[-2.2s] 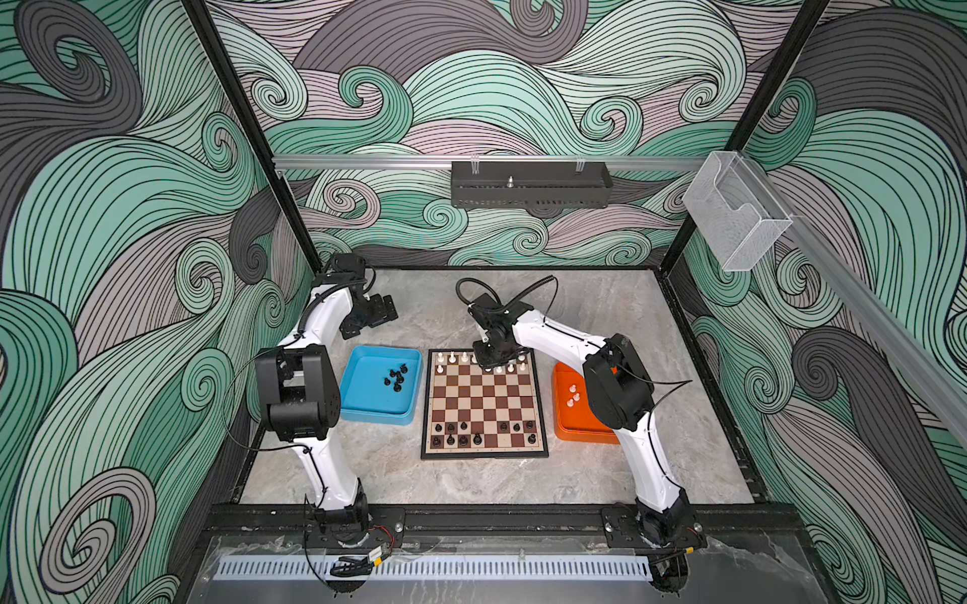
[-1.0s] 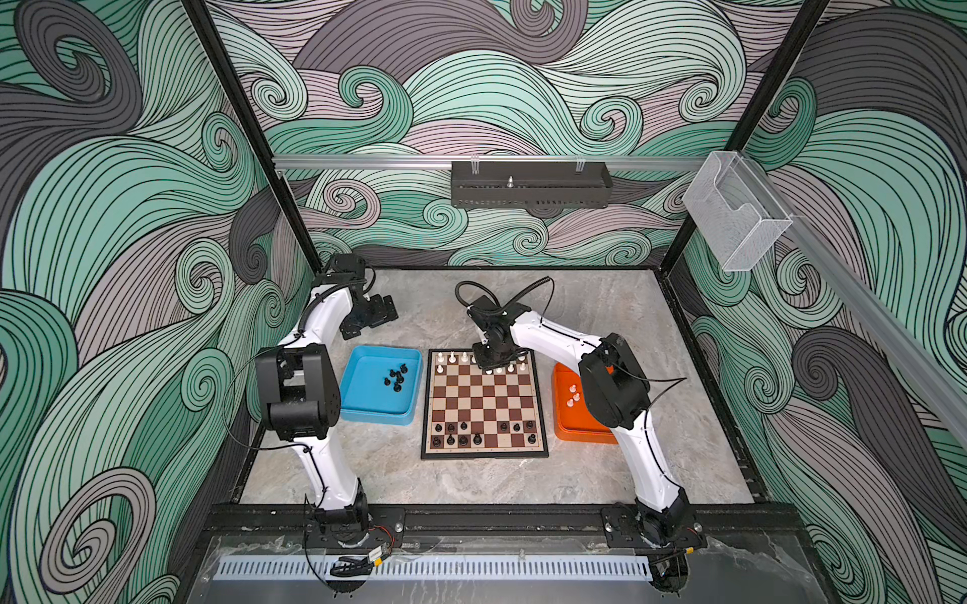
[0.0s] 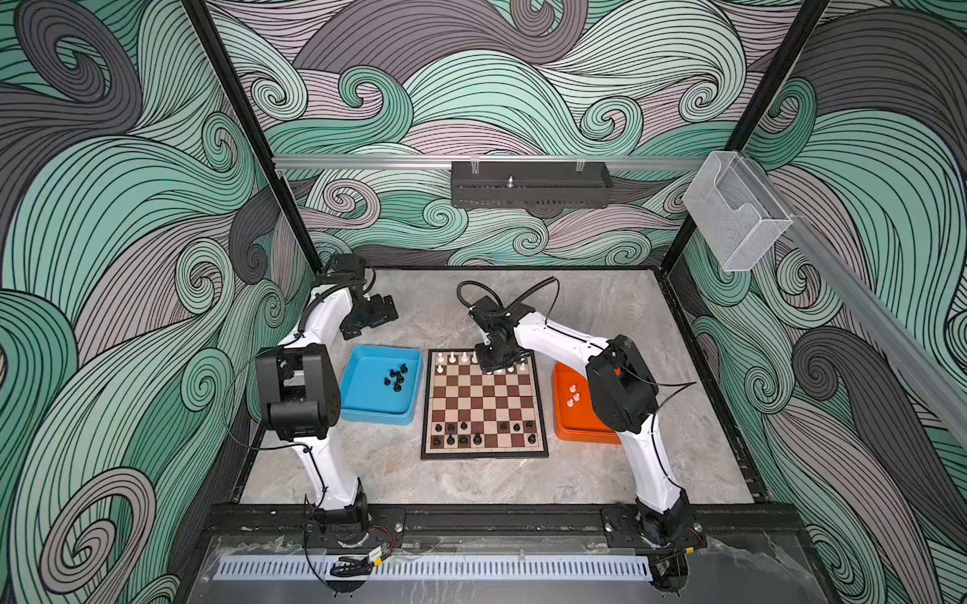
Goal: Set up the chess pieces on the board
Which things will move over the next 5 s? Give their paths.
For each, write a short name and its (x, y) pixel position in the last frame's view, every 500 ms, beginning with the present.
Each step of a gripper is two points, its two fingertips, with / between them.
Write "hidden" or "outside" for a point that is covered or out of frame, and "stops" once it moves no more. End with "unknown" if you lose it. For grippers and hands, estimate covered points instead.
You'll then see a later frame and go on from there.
robot's left gripper: (362, 333)/(394, 318) (362, 333)/(394, 318) (362, 333)/(394, 318) (362, 333)/(395, 318) (362, 333)/(394, 318) (362, 333)/(394, 318) (362, 333)/(394, 318) (361, 333)/(394, 318) (356, 350)/(390, 335) (364, 372)/(398, 361) (364, 383)/(397, 374)
robot's right gripper: (485, 369)/(494, 366) (486, 369)/(493, 367) (487, 369)/(491, 368) (486, 366)/(490, 365) (486, 366)/(491, 365) (485, 366)/(490, 365) (484, 366)/(491, 364) (482, 358)/(491, 356) (499, 357)/(523, 350) (545, 355)/(580, 355) (548, 359)/(581, 361)

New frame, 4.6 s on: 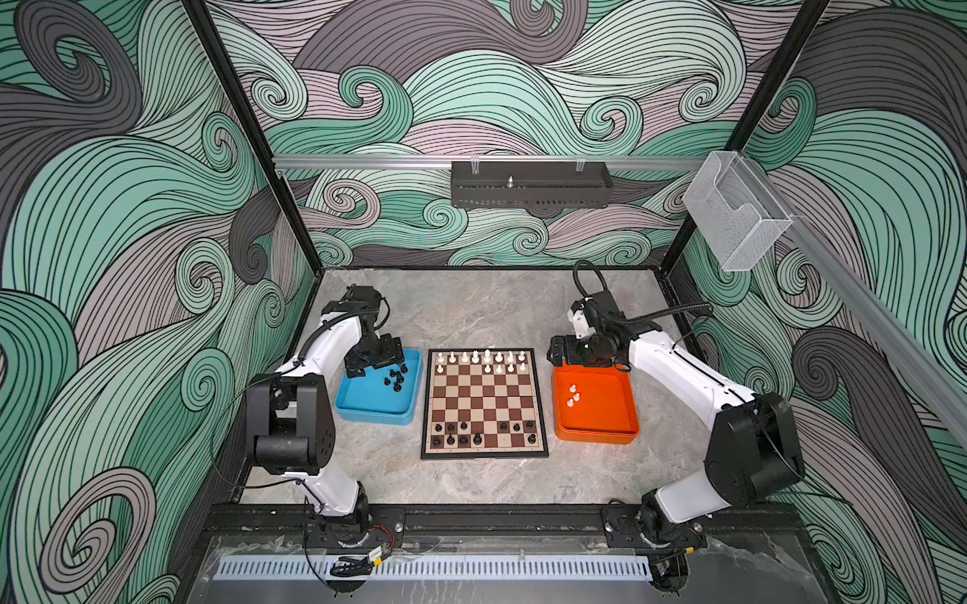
black pawn: (387, 381) (387, 381) (387, 381) (387, 381) (387, 381) (387, 381) (385, 381) (385, 381) (381, 378) (390, 378) (415, 385)
robot's left gripper: (366, 374)/(399, 363) (363, 384)/(395, 375) (364, 386)/(391, 378) (368, 386)/(391, 379) (373, 384)/(390, 379) (378, 381)/(389, 378) (382, 381)/(388, 379) (384, 381)/(387, 379) (380, 377)/(382, 376) (387, 376)/(390, 375) (420, 381)/(423, 381)

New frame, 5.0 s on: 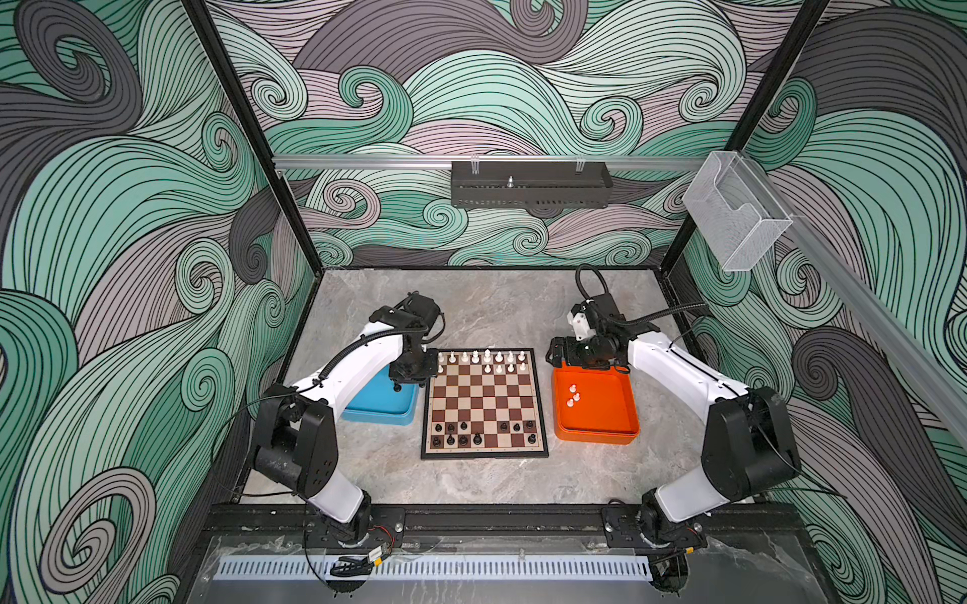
black pawn: (416, 385) (461, 400) (478, 415) (478, 417) (479, 419) (478, 420) stops
robot's left gripper: (420, 381)/(423, 381) (461, 399)/(464, 400) (479, 415)/(483, 416) (479, 418)/(482, 419) (478, 421)/(481, 422) (478, 422)/(481, 423) (476, 426)/(480, 426) (476, 425)/(480, 426) (475, 424)/(482, 426) (474, 423)/(482, 425) (474, 416)/(484, 418)

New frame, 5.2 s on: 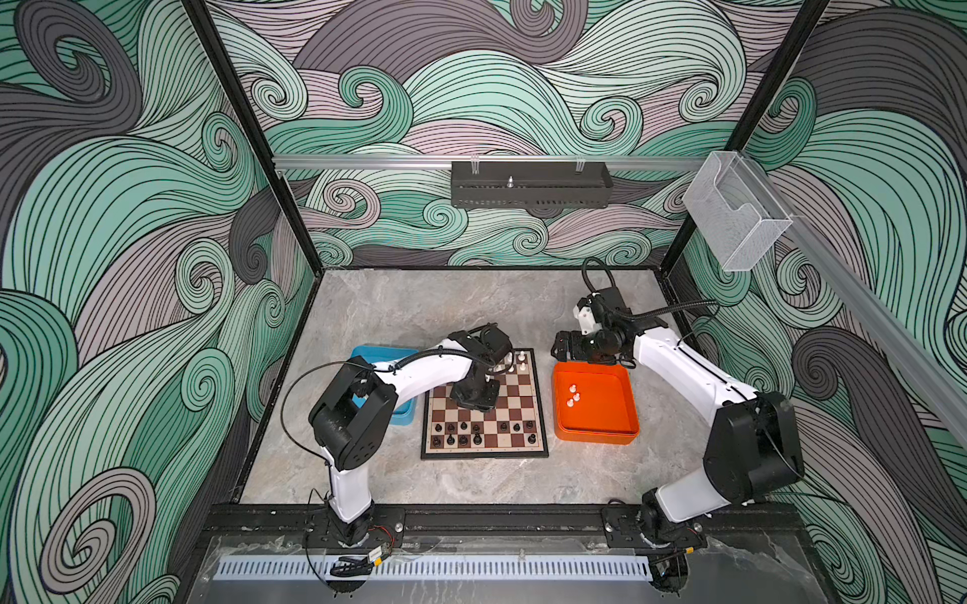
white pawn: (576, 397) (576, 397) (576, 397) (576, 397) (576, 397) (576, 397) (576, 397) (576, 397) (576, 396) (574, 385) (541, 355)
robot's left gripper: (473, 407)/(485, 410) (450, 358)/(477, 358) (401, 335)/(433, 328) (356, 342)/(388, 328) (353, 344)/(384, 330) (351, 343)/(381, 329) (350, 343)/(380, 329) (350, 344)/(380, 330) (351, 345)/(381, 331) (350, 345)/(380, 331) (354, 327)/(382, 312)
robot's right gripper: (552, 353)/(586, 356) (556, 344)/(591, 348) (575, 375)/(597, 378) (575, 387)/(591, 389) (574, 393)/(585, 394) (574, 395)/(582, 396) (574, 393)/(579, 393) (573, 394)/(580, 394) (575, 395)/(580, 395) (577, 383)/(581, 383) (533, 345)/(538, 344)

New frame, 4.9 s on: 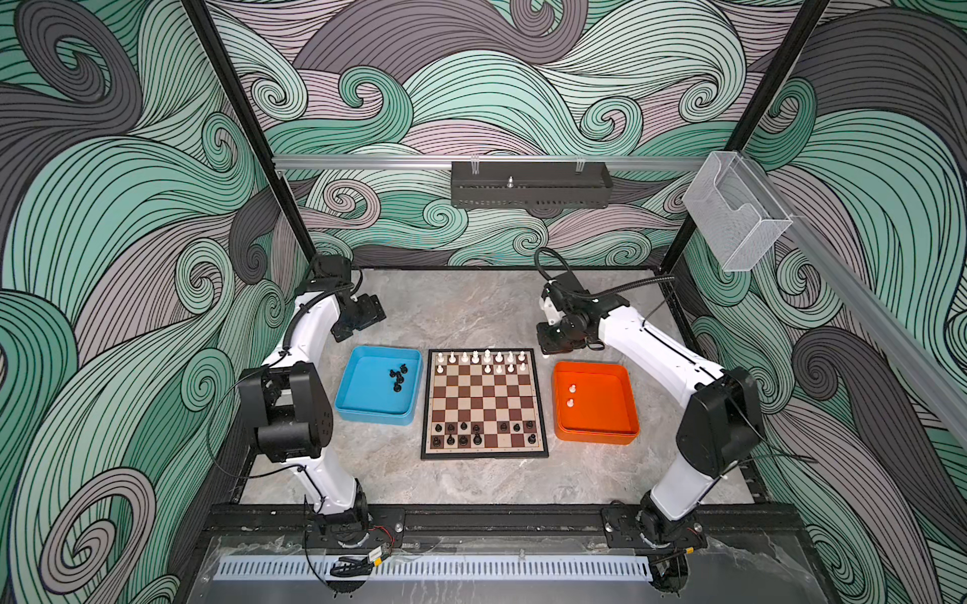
white pawn: (545, 355) (511, 354) (530, 353) (542, 363) (540, 364) (538, 364) (535, 365) (532, 369) stops
robot's right gripper: (542, 348)/(547, 347) (501, 352)/(506, 351) (527, 350)/(533, 349) (541, 365)/(548, 363) (534, 361)/(544, 359) (532, 361)/(544, 359) (528, 361)/(541, 358) (523, 369)/(535, 365) stops

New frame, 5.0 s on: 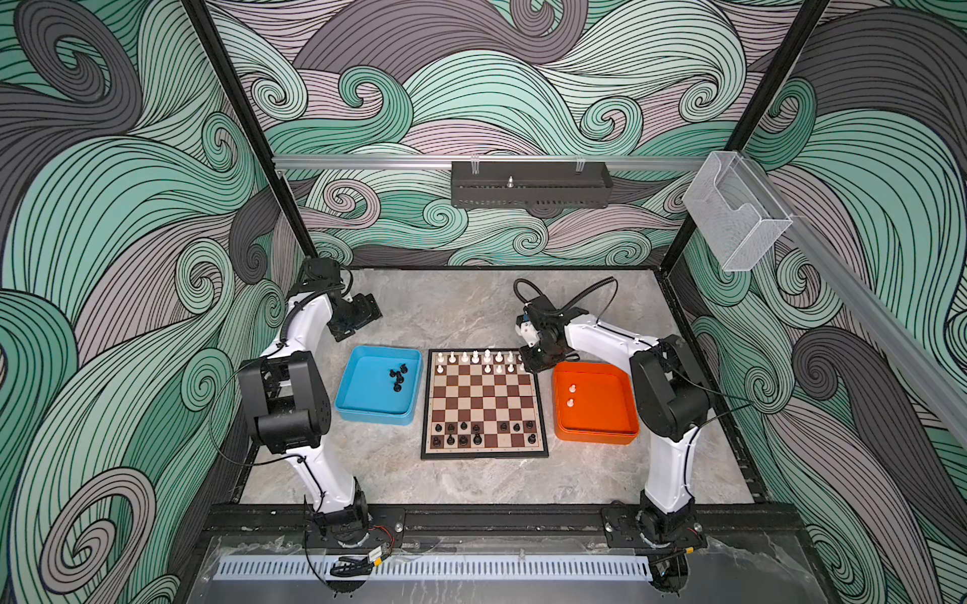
white pawn: (529, 371) (529, 371) (530, 370) (496, 359) (474, 371) stops
robot's right gripper: (525, 370)/(532, 368) (527, 369)/(531, 368) (527, 367)/(530, 365) (489, 351)/(493, 349) (475, 368)/(479, 366) stops

